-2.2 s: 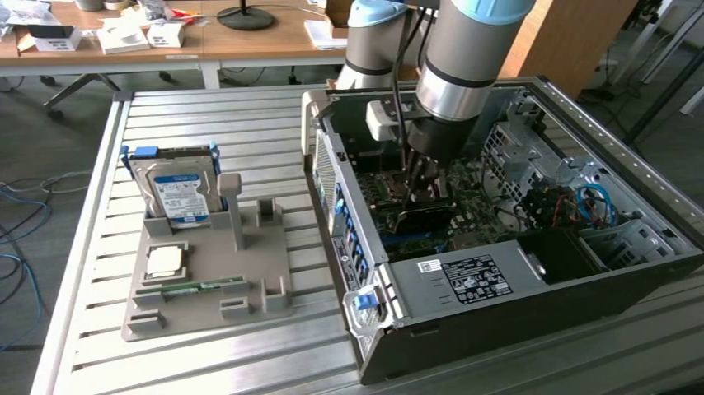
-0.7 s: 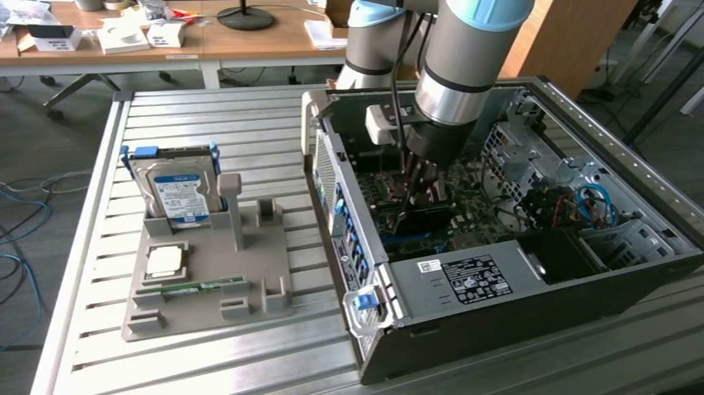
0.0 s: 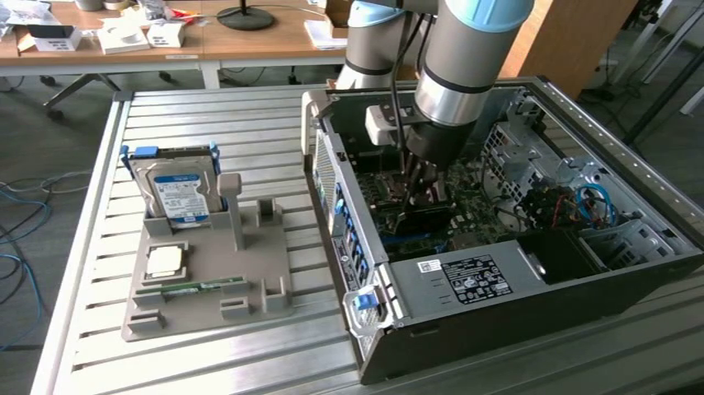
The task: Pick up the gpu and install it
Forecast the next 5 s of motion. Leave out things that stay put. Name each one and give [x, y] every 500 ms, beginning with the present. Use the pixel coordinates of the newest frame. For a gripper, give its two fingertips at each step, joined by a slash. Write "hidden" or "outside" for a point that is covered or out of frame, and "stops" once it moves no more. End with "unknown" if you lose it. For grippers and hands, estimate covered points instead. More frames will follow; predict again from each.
gripper: [409, 206]/[409, 207] [409, 207]/[409, 207] [409, 207]/[409, 207] [408, 208]/[408, 208] [408, 208]/[408, 209] [407, 209]/[407, 210] [407, 209]/[407, 209] [408, 206]/[408, 207] [409, 202]/[410, 202] [411, 196]/[411, 197] [414, 190]/[414, 190]

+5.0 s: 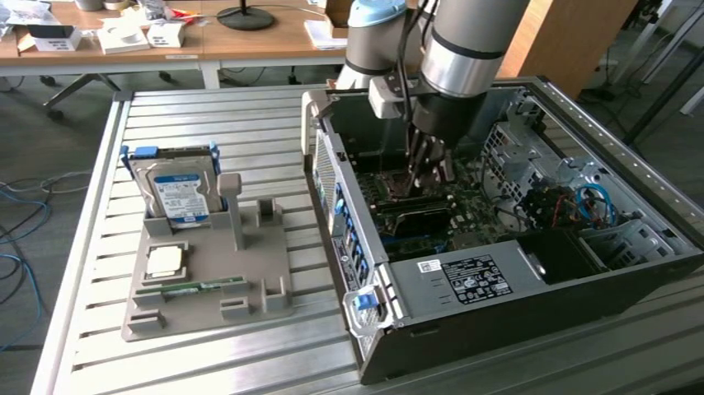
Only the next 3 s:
gripper: [414, 190]/[414, 190] [416, 182]/[416, 182] [418, 177]/[418, 178] [419, 174]/[419, 174] [419, 174]/[419, 174] [425, 173]/[425, 173] [432, 172]/[432, 172]

